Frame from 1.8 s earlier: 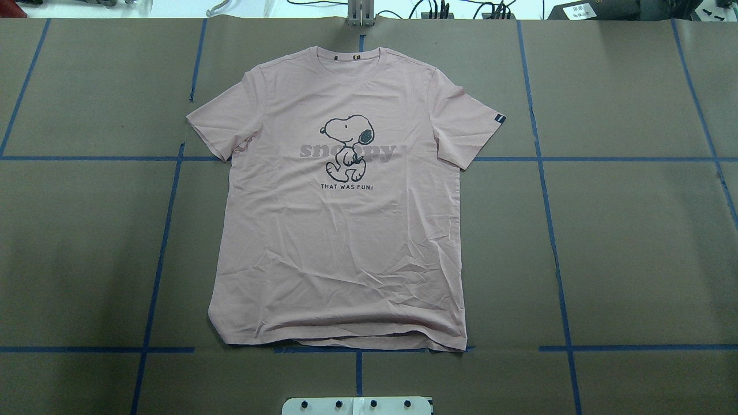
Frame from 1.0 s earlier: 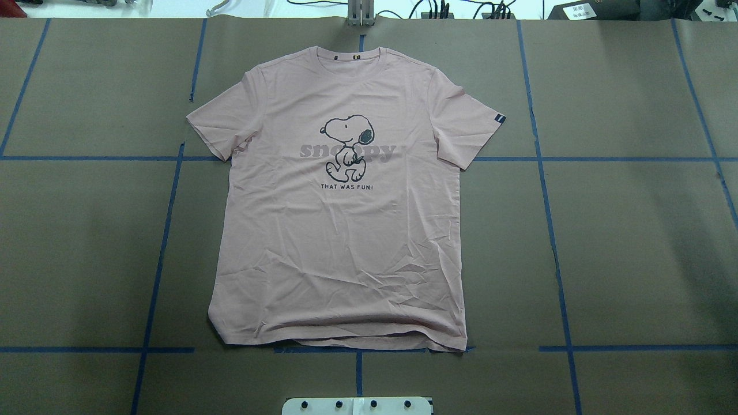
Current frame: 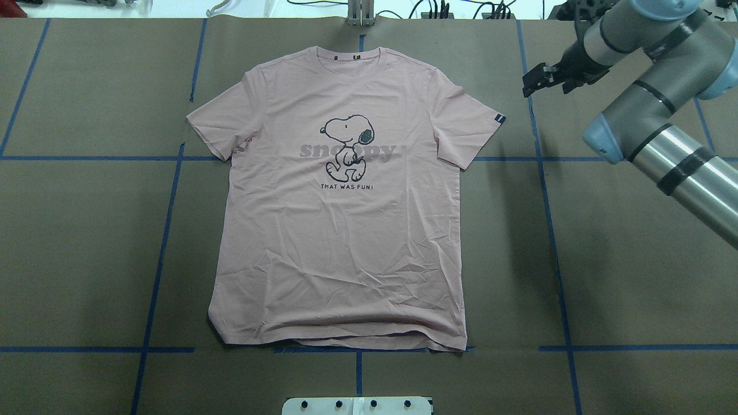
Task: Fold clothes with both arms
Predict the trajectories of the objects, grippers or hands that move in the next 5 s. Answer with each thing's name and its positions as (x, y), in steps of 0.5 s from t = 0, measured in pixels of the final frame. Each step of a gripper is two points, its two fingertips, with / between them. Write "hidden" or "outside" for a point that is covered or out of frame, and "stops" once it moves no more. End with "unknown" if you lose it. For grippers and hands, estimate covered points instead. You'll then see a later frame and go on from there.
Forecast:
robot's left gripper: outside outside outside outside outside outside outside outside outside outside/(1, 65) (83, 82)/(126, 81)
robot's right gripper: (525, 95)/(561, 92) (485, 119)/(521, 116) (480, 121)/(514, 118) (483, 122)/(515, 118) (491, 122)/(504, 120) (486, 114)/(487, 114) (453, 106)/(454, 106) (402, 108)/(403, 108) (390, 104)/(391, 104) (373, 108)/(399, 107) (401, 110)/(445, 113)

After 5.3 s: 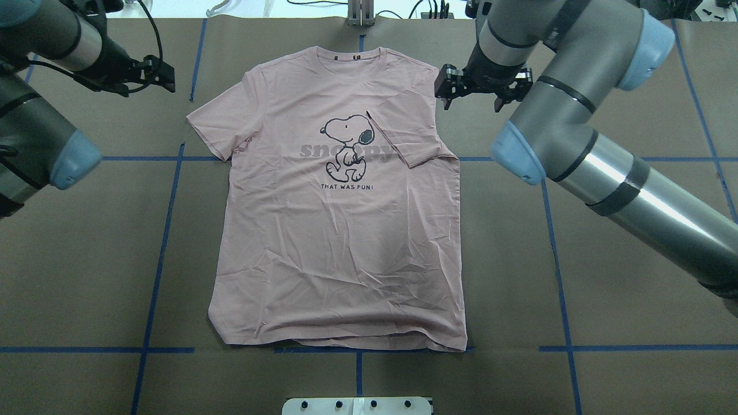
robot's left gripper: (130, 93)/(172, 89) (168, 104)/(206, 98) (177, 118)/(214, 114) (179, 121)/(214, 117) (191, 119)/(209, 117) (210, 111)/(211, 111) (277, 100)/(278, 99) (309, 114)/(310, 113) (294, 121)/(326, 108) (252, 152)/(292, 140) (196, 178)/(241, 171)
robot's right gripper: (448, 107)/(494, 109) (507, 113)/(552, 112) (511, 114)/(557, 114) (511, 115)/(557, 114) (511, 115)/(557, 114) (513, 116)/(559, 116) (517, 119)/(563, 119) (518, 120)/(563, 120) (517, 128)/(563, 128) (494, 189)/(541, 195) (447, 288)/(493, 299)

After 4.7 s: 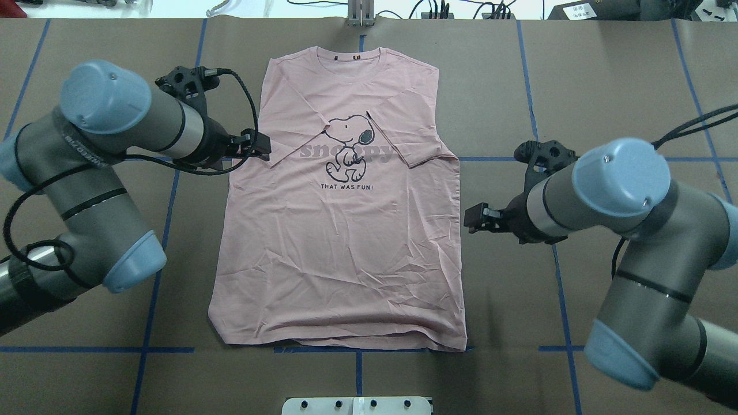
robot's left gripper: (225, 165)/(267, 156) (191, 181)/(236, 174) (190, 182)/(235, 175) (190, 182)/(235, 175) (191, 182)/(236, 176) (185, 189)/(230, 181) (182, 257)/(226, 238) (201, 320)/(242, 295) (206, 344)/(244, 320) (216, 341)/(241, 325) (236, 331)/(237, 331)
robot's right gripper: (472, 230)/(518, 239) (439, 319)/(484, 329) (439, 339)/(483, 348) (437, 339)/(478, 348) (453, 336)/(464, 338) (458, 335)/(459, 336) (455, 327)/(456, 328) (454, 323)/(455, 323) stops

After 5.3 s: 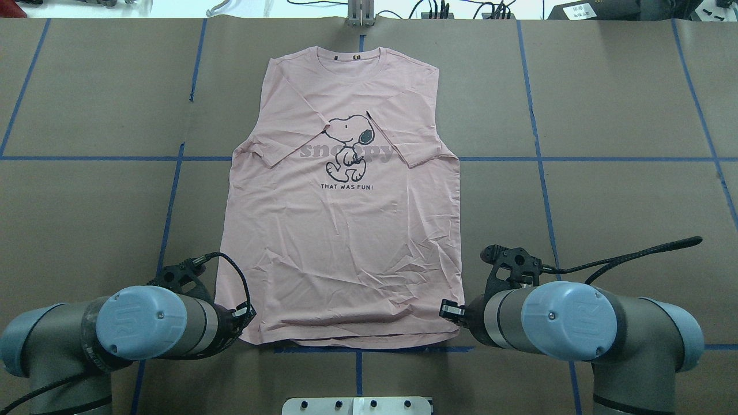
pink Snoopy T-shirt: (344, 207) (349, 224) (360, 266) (363, 267) (363, 235) (362, 206) (362, 190) (360, 181) stops
robot's left gripper: (238, 331)/(239, 330) (227, 342)/(227, 342) (228, 390)/(229, 390) (242, 388)/(243, 388) (243, 273)/(243, 273) (251, 201)/(252, 200) (254, 141)/(254, 141) (244, 121)/(244, 120) (256, 115)/(256, 115) (262, 112)/(263, 112) (252, 119)/(269, 107)
robot's right gripper: (458, 319)/(459, 319) (476, 344)/(477, 345) (493, 410)/(494, 410) (500, 360)/(501, 361) (494, 258)/(494, 258) (483, 186)/(484, 186) (476, 139)/(477, 140) (474, 119)/(475, 119) (470, 116)/(471, 117) (466, 116)/(469, 117) (453, 109)/(483, 120)

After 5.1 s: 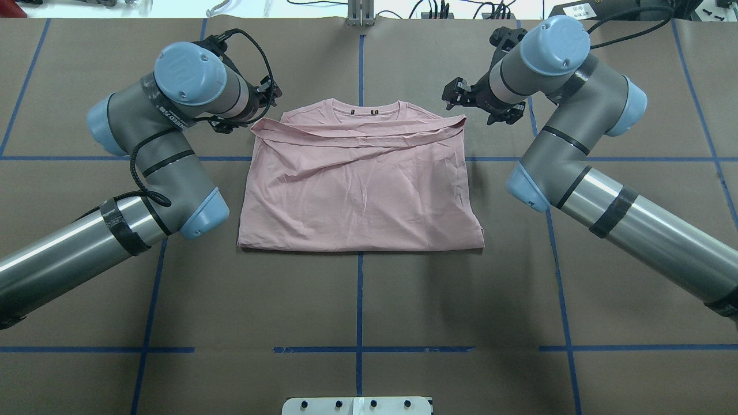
pink Snoopy T-shirt: (360, 180) (360, 180) (360, 180) (360, 180) (360, 180) (360, 180) (374, 201) (394, 229) (413, 258) (415, 275) (412, 276)
robot's left gripper: (248, 121)/(271, 105) (244, 122)/(278, 98) (247, 120)/(282, 95) (250, 119)/(285, 94) (250, 120)/(284, 95) (249, 121)/(283, 96) (248, 122)/(282, 97) (249, 121)/(283, 95) (246, 123)/(281, 98) (254, 149)/(291, 125) (258, 234)/(295, 206)
robot's right gripper: (449, 109)/(485, 121) (445, 150)/(482, 165) (455, 216)/(493, 229) (457, 228)/(491, 239) (457, 228)/(490, 238) (466, 230)/(481, 235) (472, 227)/(472, 227) (492, 274)/(492, 274) (495, 373)/(496, 373) (479, 393)/(494, 395) (457, 322)/(503, 333)

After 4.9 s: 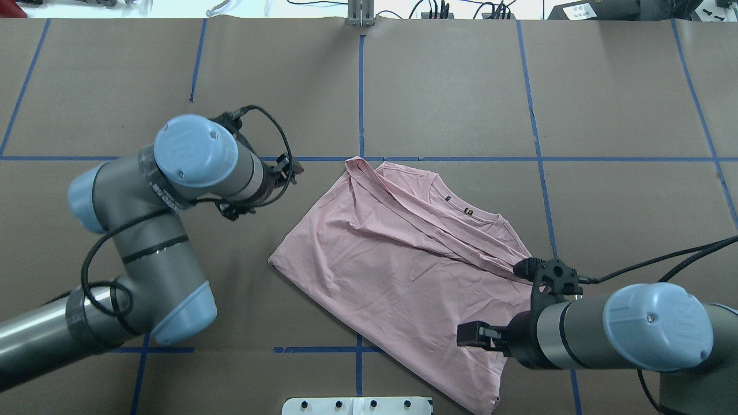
pink Snoopy T-shirt: (412, 276) (412, 276) (412, 276) (412, 276) (412, 276) (409, 270) (399, 253) (384, 230) (368, 206) stops
robot's left gripper: (256, 209)/(293, 182) (268, 273)/(303, 243) (269, 282)/(301, 253) (271, 276)/(296, 253) (281, 263)/(285, 260) (278, 250)/(279, 250) (270, 198)/(270, 197) (288, 128)/(288, 128) (307, 95)/(307, 95) (291, 88)/(299, 84) (263, 104)/(298, 87)
robot's right gripper: (462, 340)/(501, 349) (456, 303)/(502, 315) (455, 298)/(501, 311) (455, 297)/(500, 310) (454, 297)/(500, 310) (455, 297)/(501, 310) (456, 296)/(501, 309) (457, 291)/(502, 304) (458, 286)/(503, 300) (459, 281)/(504, 295) (457, 271)/(502, 286)

